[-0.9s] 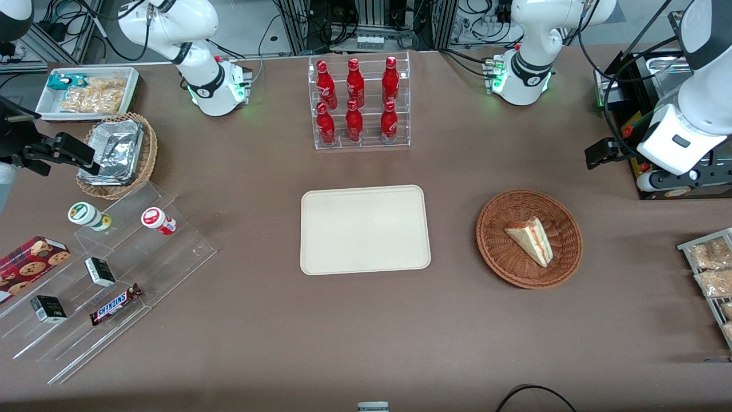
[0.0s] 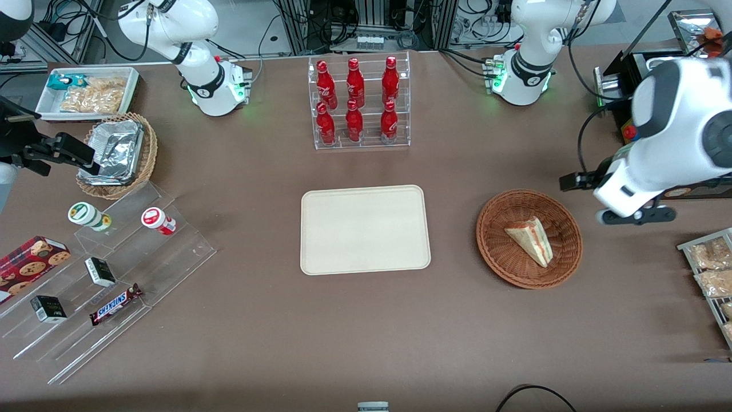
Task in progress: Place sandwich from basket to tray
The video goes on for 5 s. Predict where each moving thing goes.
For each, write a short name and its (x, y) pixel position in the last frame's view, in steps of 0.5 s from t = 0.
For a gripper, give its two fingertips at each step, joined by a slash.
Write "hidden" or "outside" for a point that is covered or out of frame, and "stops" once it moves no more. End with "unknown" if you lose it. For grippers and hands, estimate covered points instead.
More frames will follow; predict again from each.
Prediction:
triangular sandwich: (531, 240) (531, 240) (531, 240) (531, 240) (531, 240) (532, 237) (516, 227) (459, 232) (403, 234) (368, 229) (366, 231)
gripper: (564, 188)/(604, 185) (542, 208)/(576, 204) (532, 226)/(556, 206) (526, 239)/(545, 217) (524, 241)/(539, 219) (528, 232)/(534, 223) (523, 216)/(527, 214) (460, 216)/(465, 215) (401, 218)/(406, 217) (365, 214)/(370, 213) (363, 218)/(369, 216)

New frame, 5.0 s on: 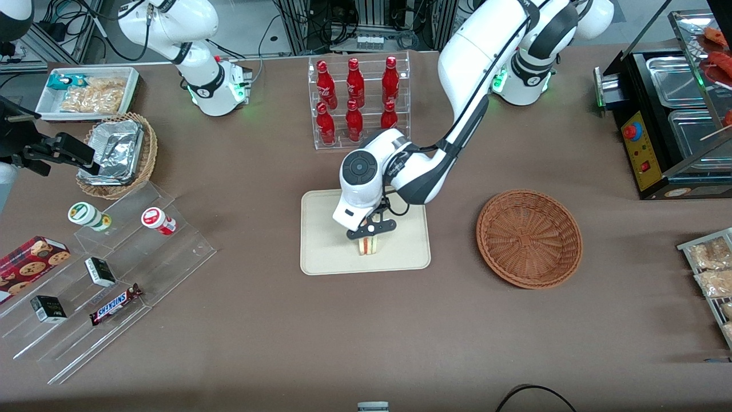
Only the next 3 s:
gripper: (362, 218)/(370, 216) (349, 217)/(378, 210) (379, 207)/(413, 195) (429, 215)/(461, 198) (485, 203)/(522, 189) (556, 158)/(598, 154) (610, 137)/(656, 138)

